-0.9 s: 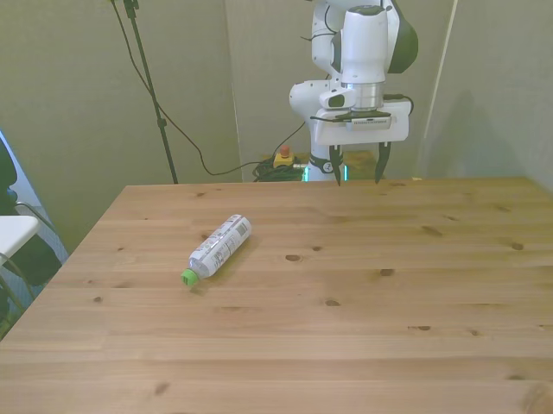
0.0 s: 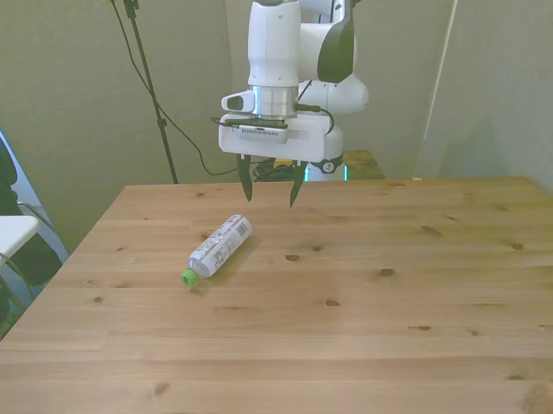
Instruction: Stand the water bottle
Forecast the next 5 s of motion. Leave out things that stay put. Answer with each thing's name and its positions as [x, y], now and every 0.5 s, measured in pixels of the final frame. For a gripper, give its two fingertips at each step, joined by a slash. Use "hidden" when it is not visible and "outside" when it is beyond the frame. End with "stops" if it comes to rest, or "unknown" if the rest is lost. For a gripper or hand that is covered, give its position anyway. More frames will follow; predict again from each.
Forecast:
water bottle with green cap: [219, 249] [219, 249] [219, 249] [219, 249] [219, 249] [221, 249] [232, 249] [244, 249] [268, 203] [254, 236] [256, 265]
gripper: [271, 186]/[310, 190] [230, 212]/[267, 222] [178, 236]/[211, 253] [177, 262]/[209, 281] [176, 268]/[207, 288] [186, 274]/[212, 289] [199, 276]/[212, 283] [210, 273]/[219, 277] [225, 202]/[235, 206] [215, 211]/[224, 217] [227, 257]/[235, 266]

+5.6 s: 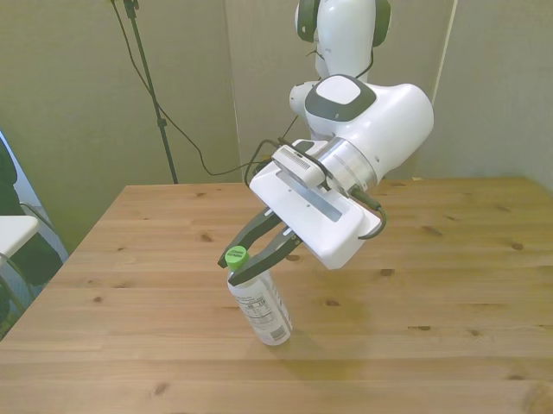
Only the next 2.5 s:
water bottle with green cap: [258, 298] [257, 300] [278, 284] [276, 288] stops
gripper: [227, 262]/[234, 273] [226, 268]/[232, 278] [228, 264]/[240, 284] [224, 257]/[244, 290] [229, 246]/[254, 282] [257, 198]/[292, 225]

